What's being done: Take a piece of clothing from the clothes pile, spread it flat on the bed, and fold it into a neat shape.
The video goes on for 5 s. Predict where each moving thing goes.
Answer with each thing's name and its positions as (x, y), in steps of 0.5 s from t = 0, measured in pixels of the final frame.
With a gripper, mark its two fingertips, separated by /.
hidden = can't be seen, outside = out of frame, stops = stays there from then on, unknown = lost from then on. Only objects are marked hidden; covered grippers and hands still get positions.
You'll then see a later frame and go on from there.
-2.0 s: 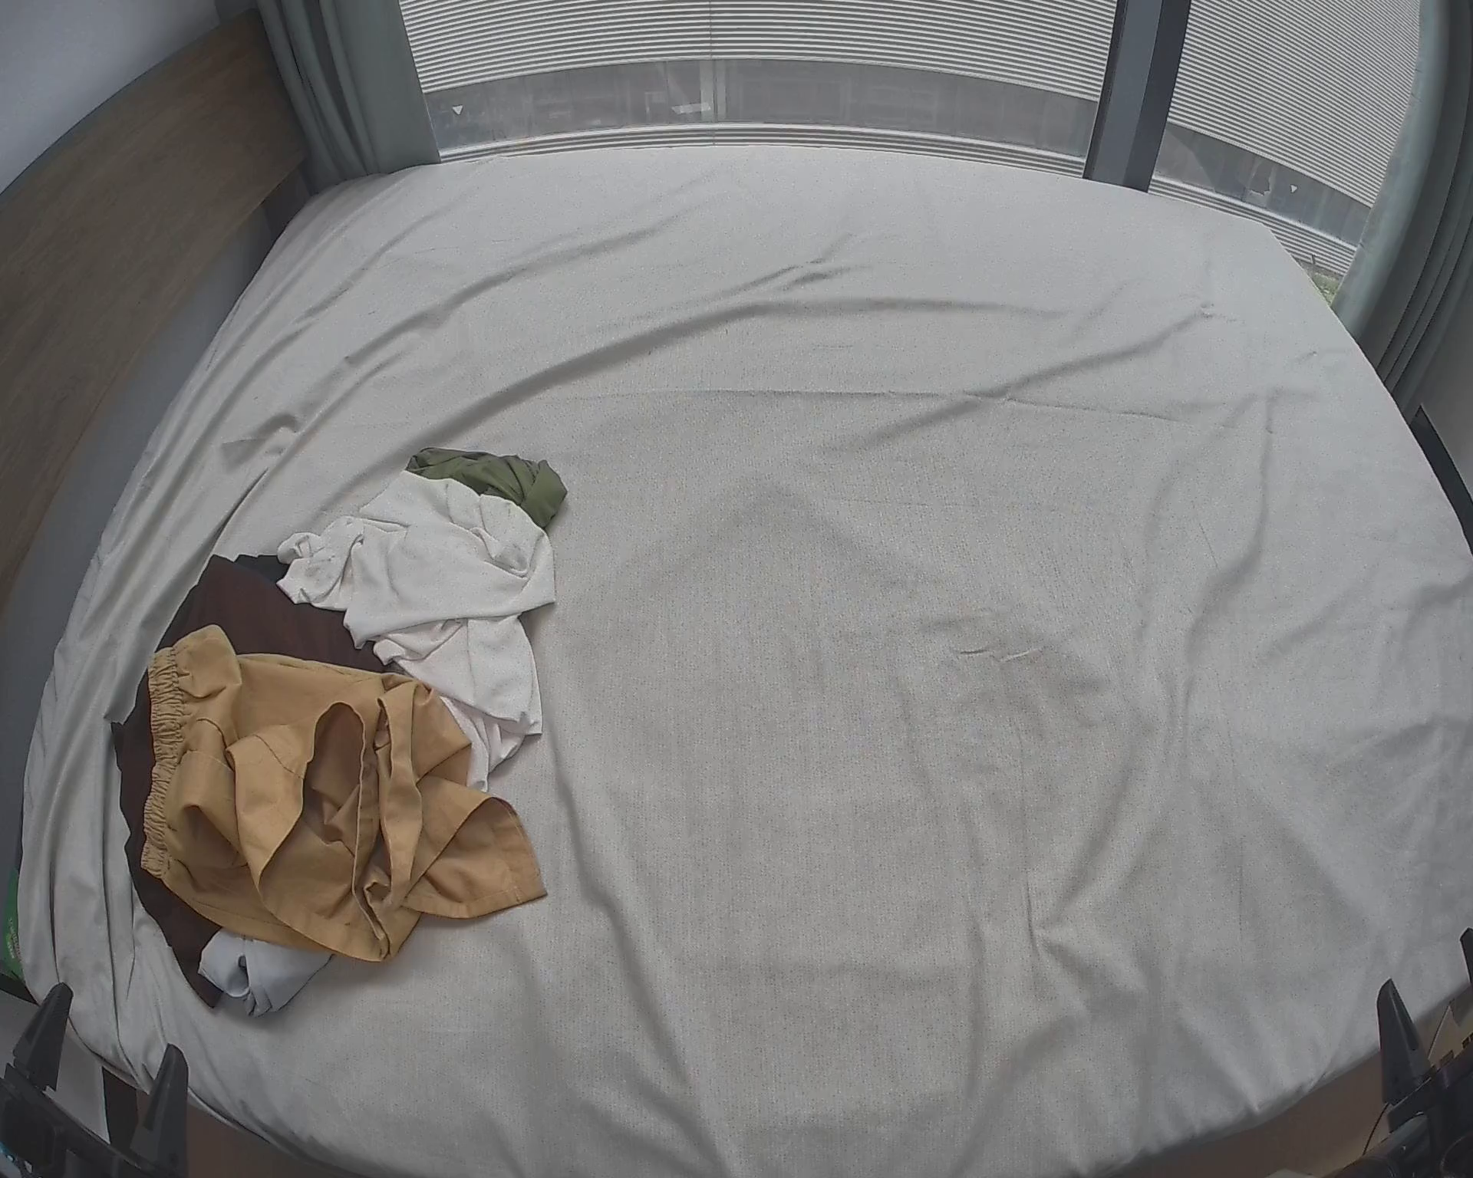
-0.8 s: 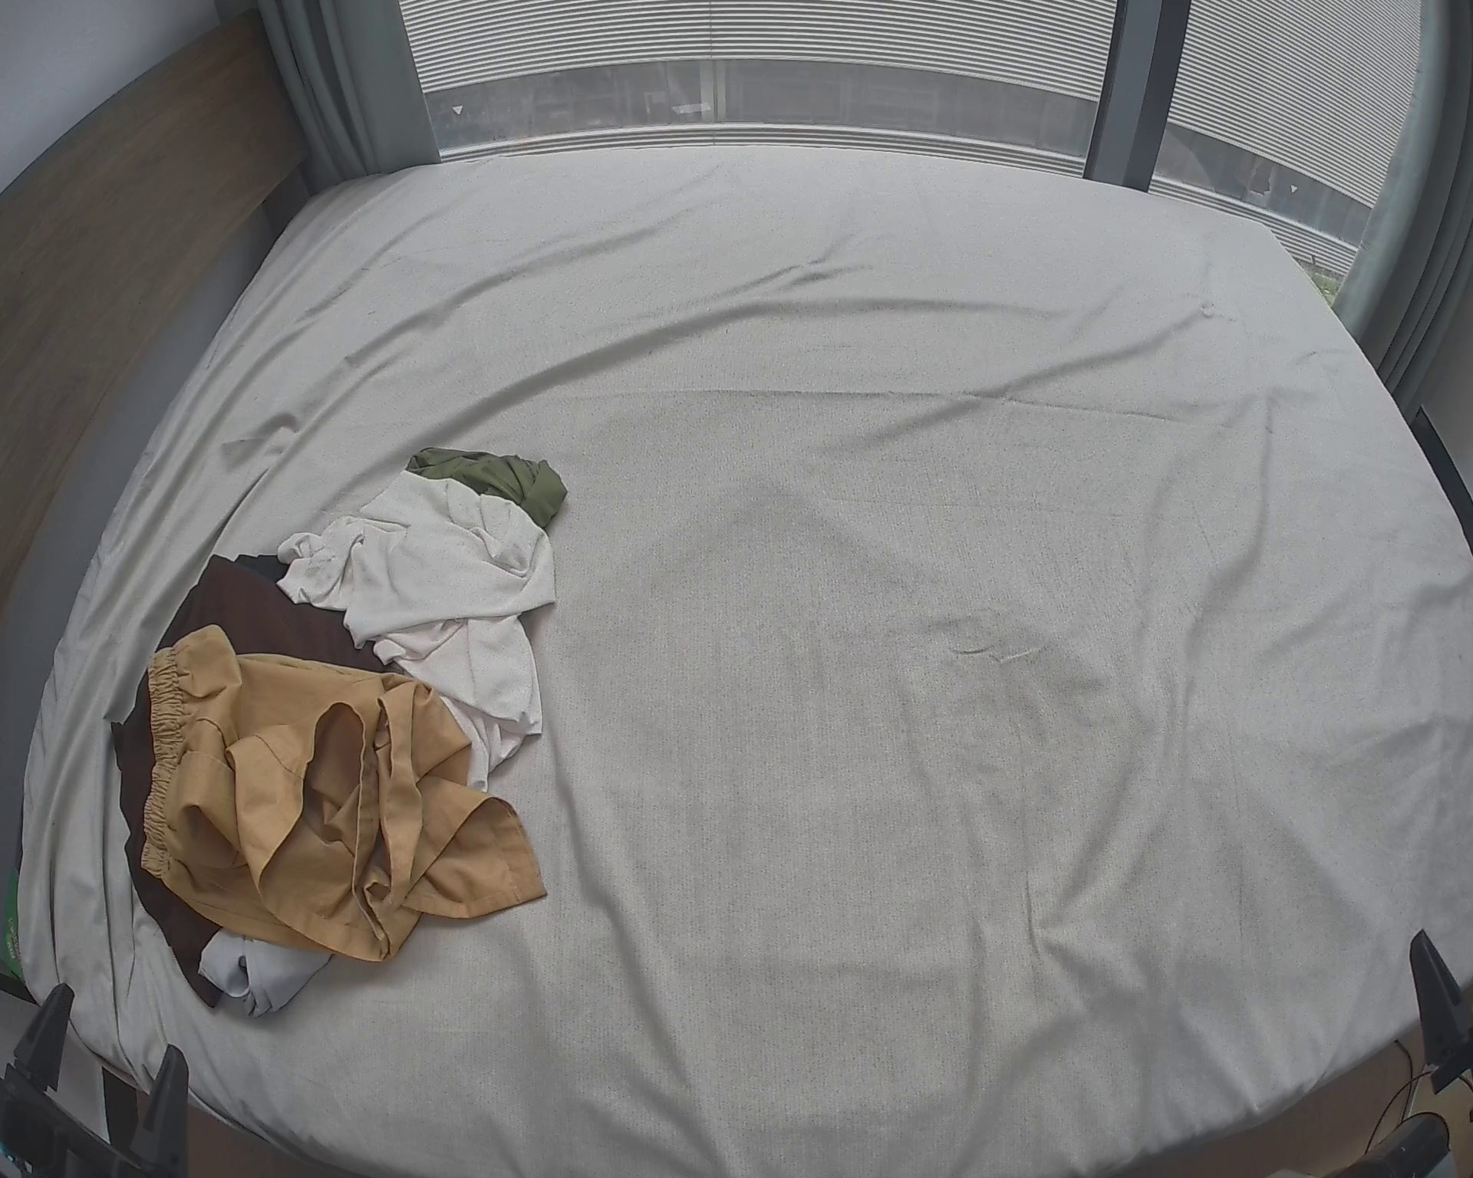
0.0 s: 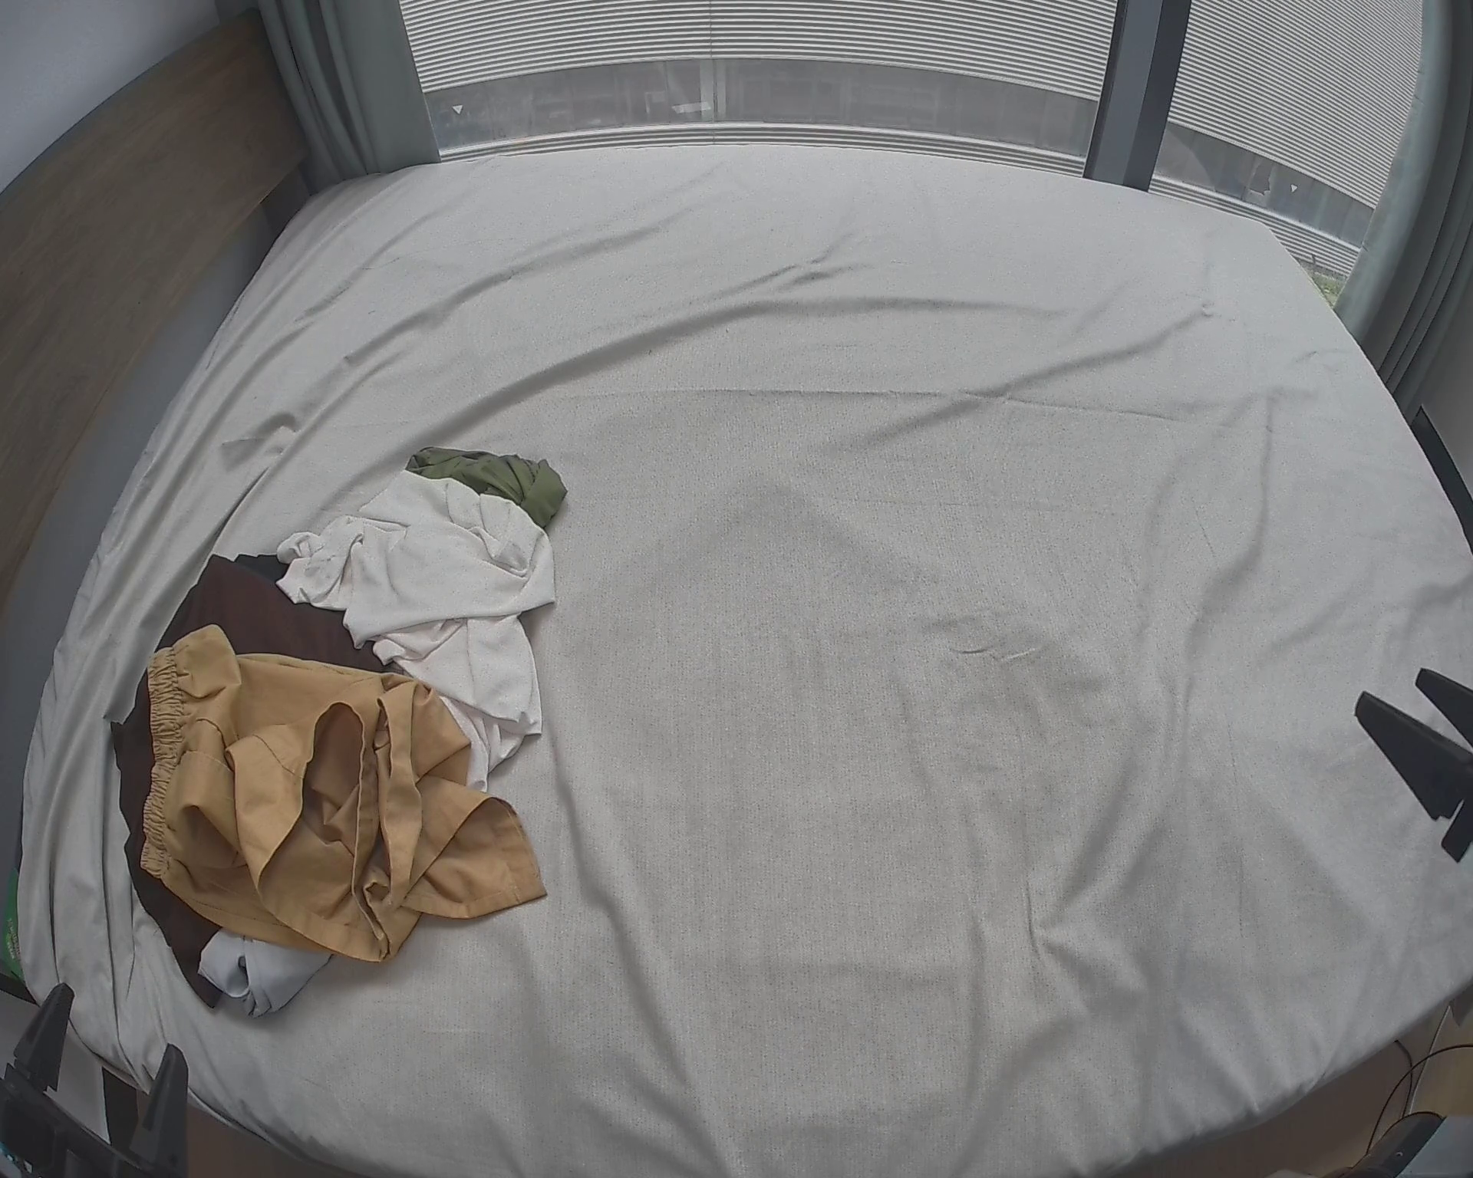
robot's right gripper: (1366, 677)/(1423, 659) (1287, 600)/(1347, 606) (1185, 554)/(1255, 574) (1005, 604)/(1096, 620) (797, 630)/(913, 631) (657, 708)/(782, 698) (549, 769)/(674, 748) (492, 853)/(612, 824) (459, 877)/(575, 857) (436, 893)/(554, 890) (438, 882)/(556, 895)

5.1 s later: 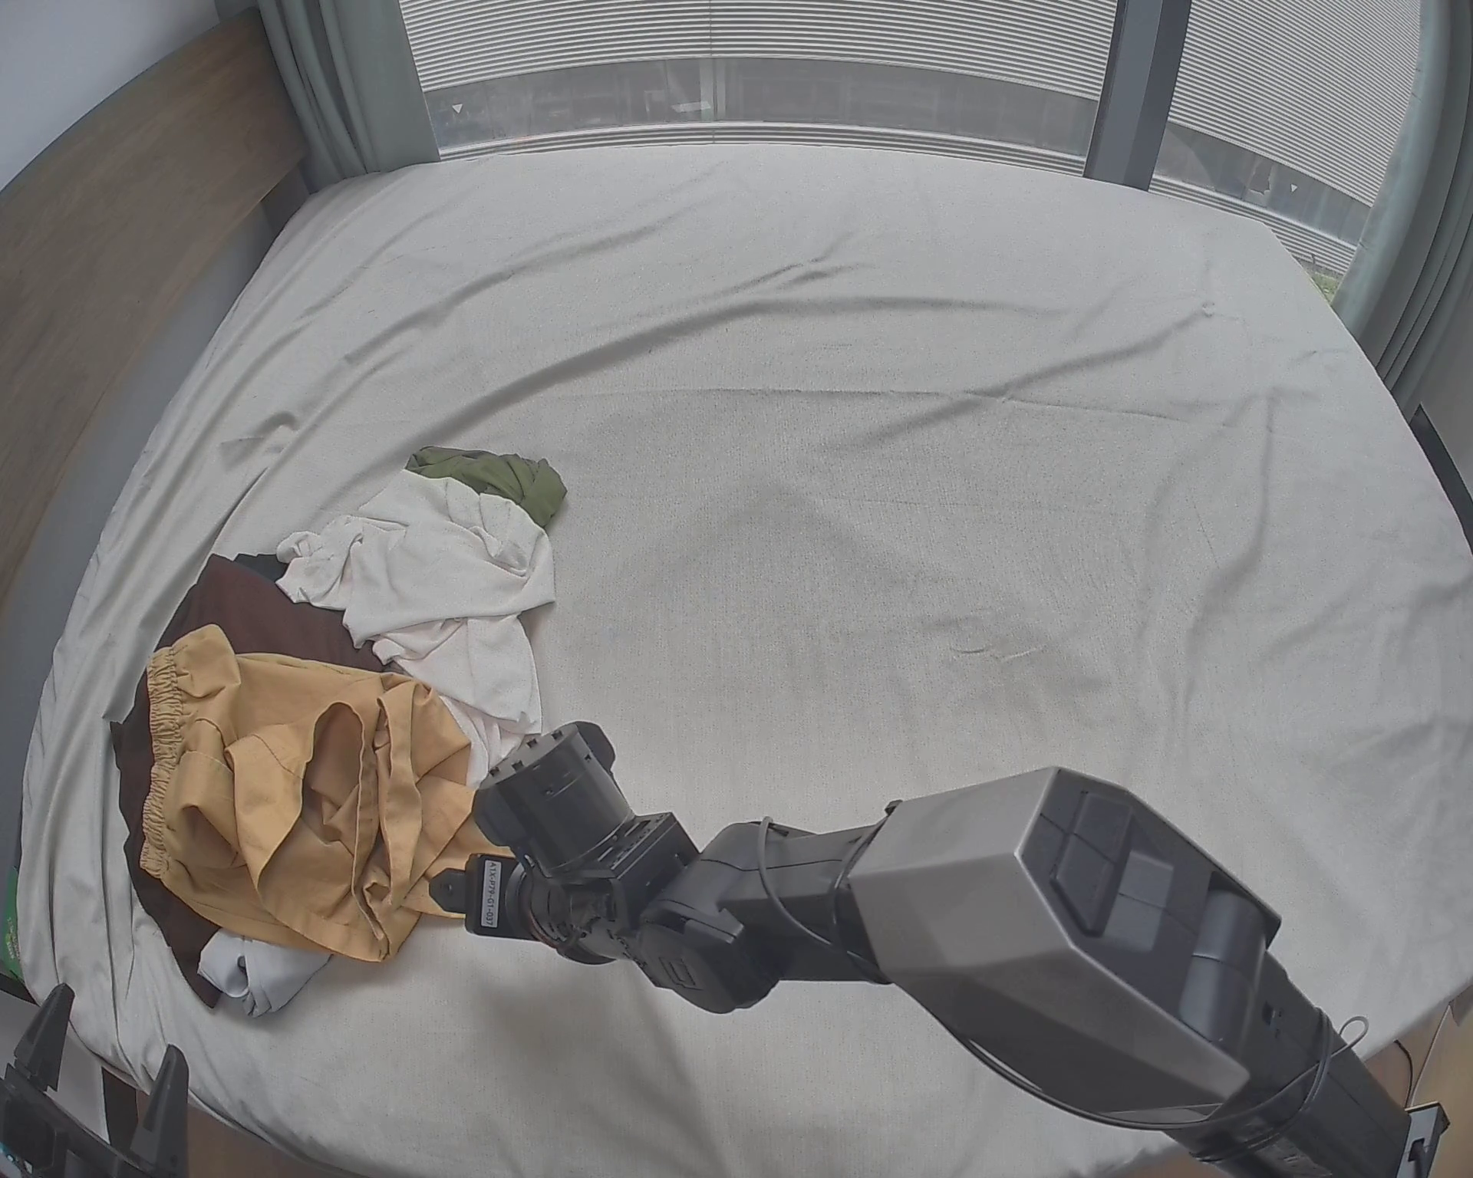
tan drawstring shorts: (327, 801) (327, 801) (329, 802) (328, 801) (327, 799) (342, 799) (380, 800) (429, 810) (484, 825) (568, 850) (606, 861)
robot's right gripper: (437, 873)/(554, 889) (462, 885)/(574, 902) (532, 910)/(556, 913) (539, 899)/(549, 900) (537, 848)/(546, 850) (560, 846)/(569, 848) (642, 905)/(652, 905) (709, 913)/(718, 913) (780, 927)/(789, 927) (879, 919)/(888, 919) (973, 902)/(981, 902)

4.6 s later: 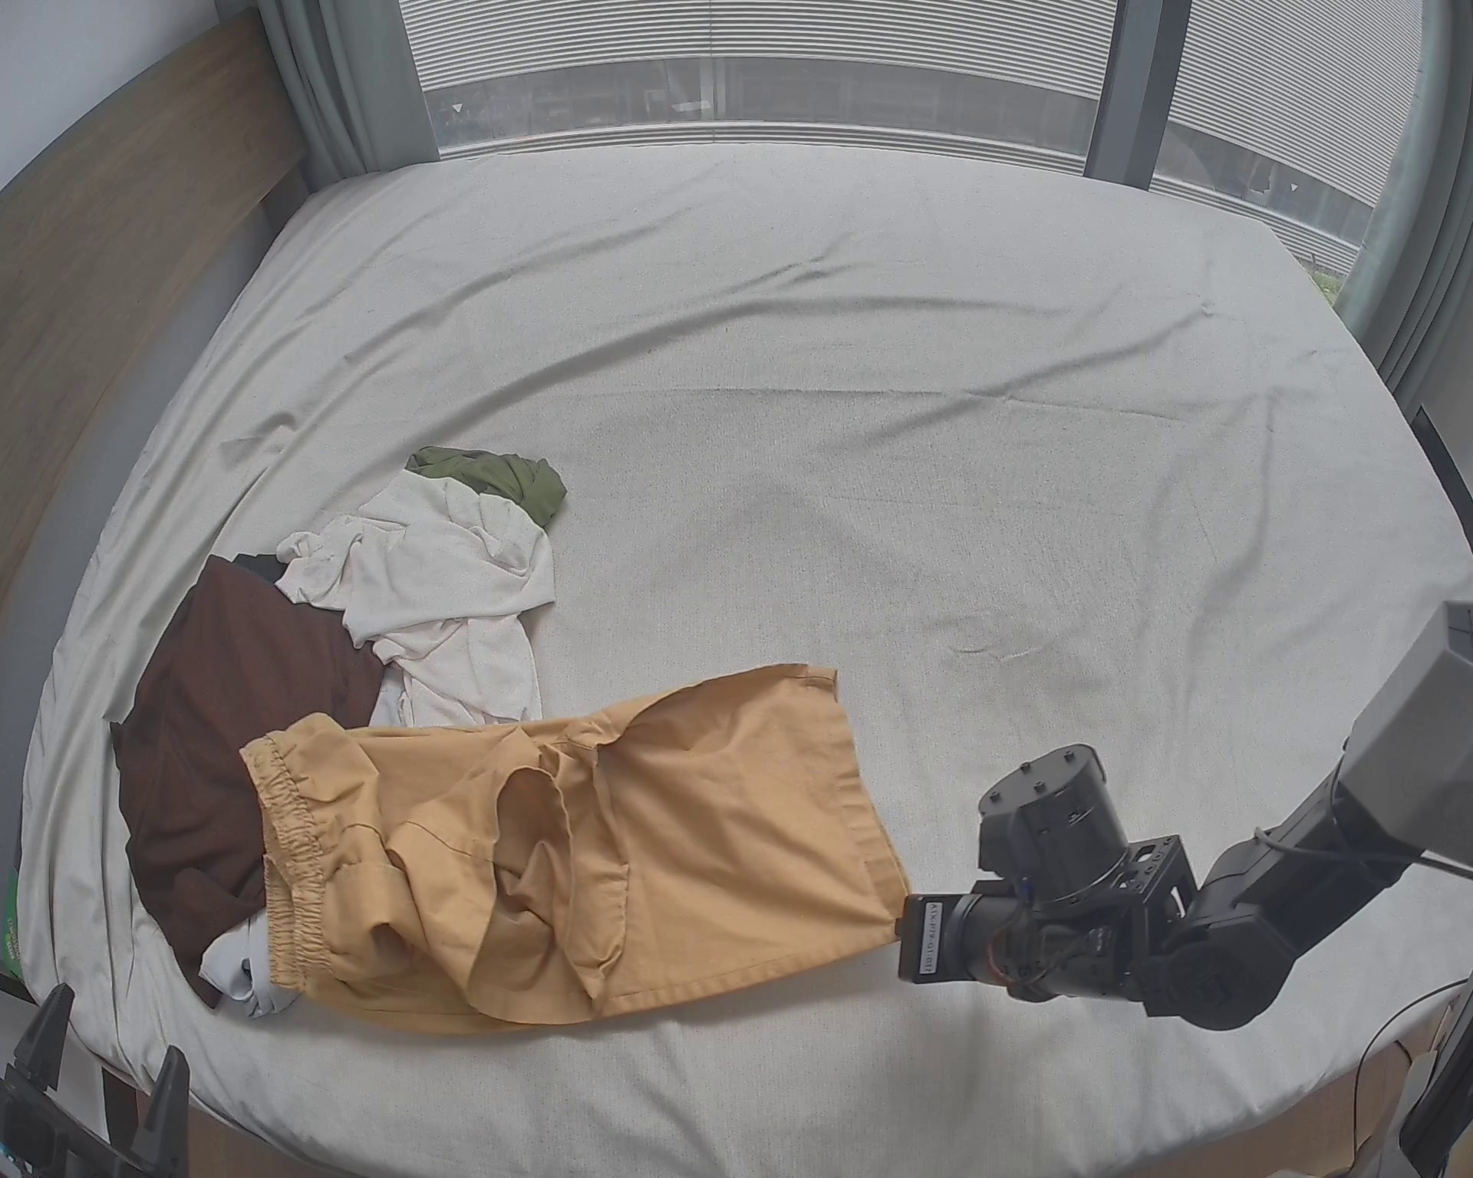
tan drawstring shorts: (587, 856) (611, 862) (635, 869) (654, 874) (654, 874) (657, 874) (693, 884) (750, 903) (791, 918) stops
robot's right gripper: (906, 915)/(915, 915) (987, 901)/(995, 901) (1050, 895)/(1056, 895) (966, 895)/(1052, 897) (878, 895)/(975, 895) (926, 889)/(931, 889) (990, 903)/(994, 903) (1061, 930)/(1065, 930) (1088, 951)/(1093, 950) (1051, 918)/(1130, 913) (1032, 826)/(1117, 805)

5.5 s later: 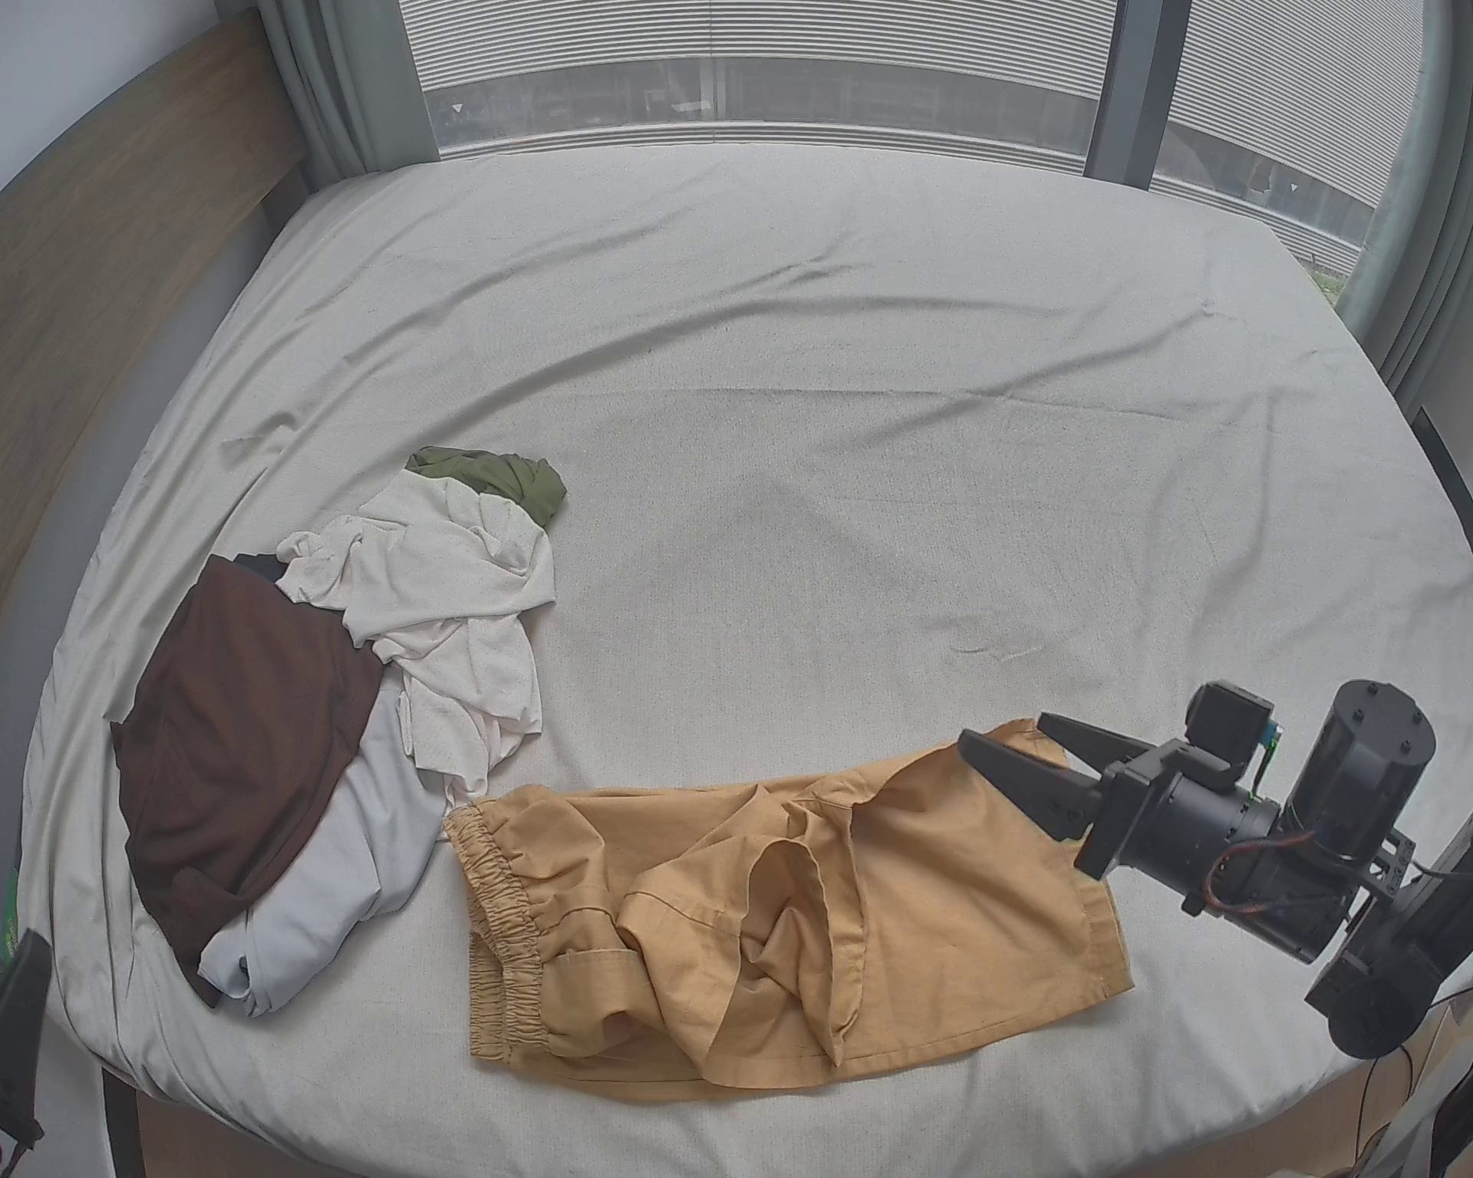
robot's left gripper: outside/(43, 929) (177, 662)/(180, 763) (348, 784)/(429, 852) (393, 866)/(473, 901) (431, 893)/(510, 918) (471, 917)/(548, 931) (523, 934)/(600, 945) (581, 943)/(652, 943) (594, 950)/(666, 954) (615, 917)/(620, 917) (612, 885)/(619, 886)
robot's right gripper: (963, 717)/(1039, 703) (917, 613)/(982, 615) (910, 653)/(980, 651) (911, 659)/(981, 657) (912, 666)/(982, 662) (916, 669)/(986, 665) (925, 661)/(994, 659) (925, 657)/(994, 656) (924, 656)/(993, 655) (925, 658)/(993, 657) (916, 671)/(986, 669)

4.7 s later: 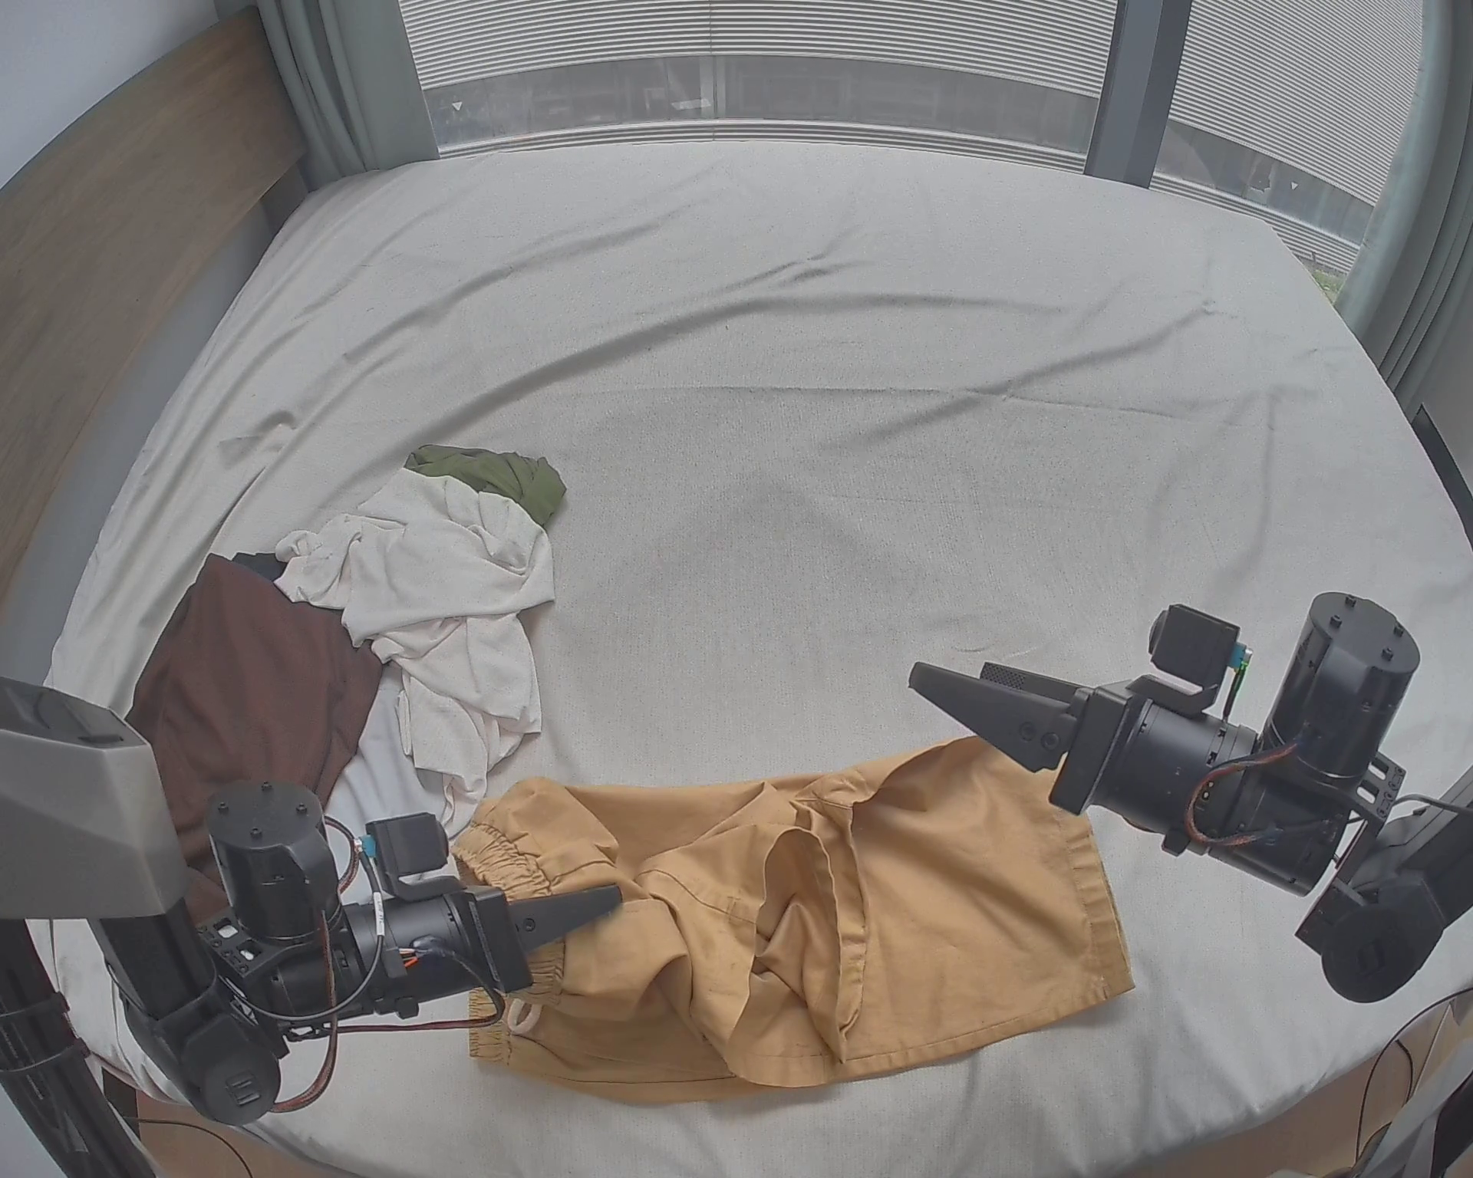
robot's left gripper: (611, 890)/(616, 890) (597, 888)/(649, 890) (610, 890)/(630, 891) (606, 857)/(610, 857) (604, 844)/(608, 845) (600, 819)/(605, 819) (601, 819)/(605, 819) (601, 817)/(605, 817) (577, 784)/(581, 784) (575, 791)/(579, 790) (583, 799)/(587, 798)
robot's right gripper: (920, 665)/(989, 664) (916, 671)/(987, 669) (912, 677)/(983, 674) (851, 774)/(927, 751) (760, 909)/(848, 872) (711, 915)/(805, 887) (700, 875)/(785, 863) (749, 854)/(753, 854) (850, 802)/(853, 803) (855, 851)/(862, 852) (785, 860)/(842, 862)

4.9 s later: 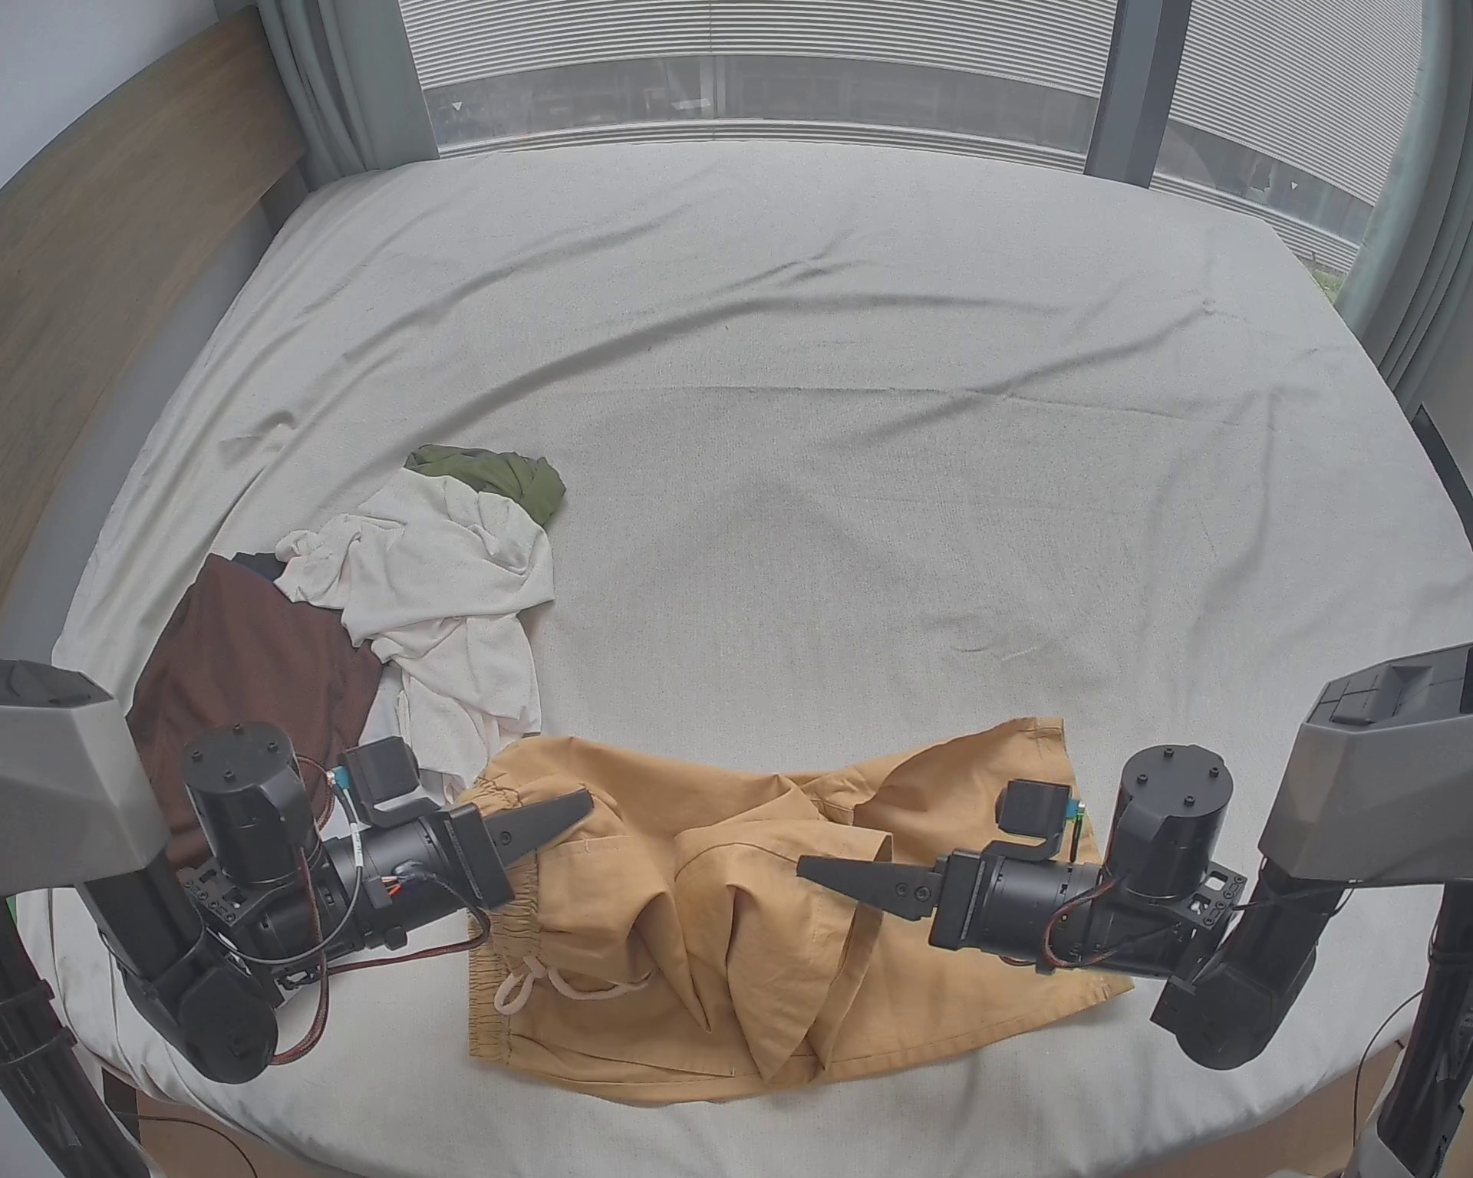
tan drawstring shorts: (792, 909) (792, 909) (792, 909) (791, 907) (785, 896) (779, 863) (771, 826) (770, 811) (771, 800) (773, 783) (776, 771)
robot's left gripper: (583, 798)/(587, 798) (584, 798)/(588, 798) (582, 795)/(587, 795) (584, 785)/(588, 785) (565, 681)/(569, 681) (539, 580)/(542, 579) (501, 533)/(504, 531) (492, 520)/(495, 517) (490, 537)/(493, 535) (477, 576)/(479, 574) (468, 584)/(471, 583)
robot's right gripper: (799, 858)/(855, 862) (733, 861)/(794, 856) (726, 864)/(759, 860) (755, 850)/(758, 850) (831, 743)/(834, 744) (914, 667)/(916, 668) (958, 618)/(960, 619) (1013, 558)/(1014, 560) (1031, 523)/(1031, 525) (1059, 479)/(1059, 481) (1080, 452)/(1081, 455)

